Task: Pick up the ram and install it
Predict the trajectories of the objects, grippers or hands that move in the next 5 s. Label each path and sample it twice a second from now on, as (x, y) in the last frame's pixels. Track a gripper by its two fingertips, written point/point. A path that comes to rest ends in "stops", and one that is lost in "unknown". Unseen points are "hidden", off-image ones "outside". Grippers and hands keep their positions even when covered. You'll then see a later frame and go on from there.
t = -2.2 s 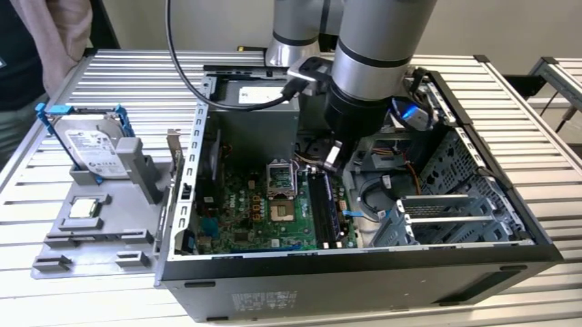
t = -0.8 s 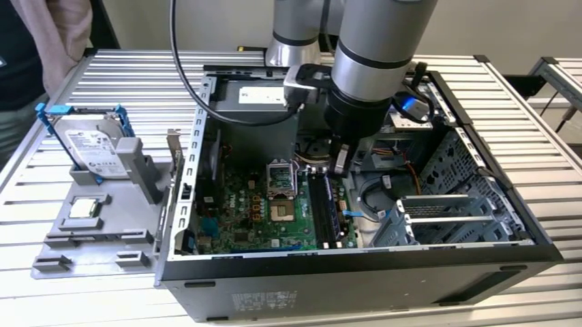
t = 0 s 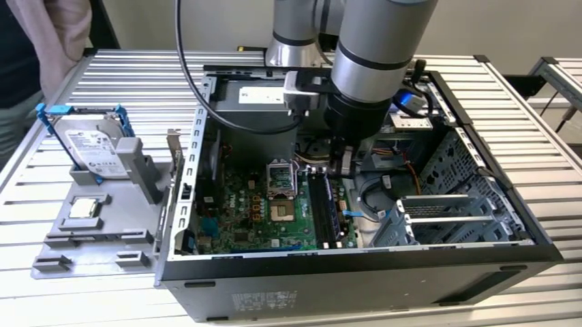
gripper: (332, 175)/(332, 175) (332, 175)/(332, 175) (332, 176)/(332, 176) (333, 181)/(333, 181) (335, 186)/(335, 186) (336, 188)/(336, 188) (335, 193)/(335, 193) (334, 197)/(334, 197) (333, 198)/(333, 198) (336, 191)/(336, 191) (339, 182)/(339, 182)

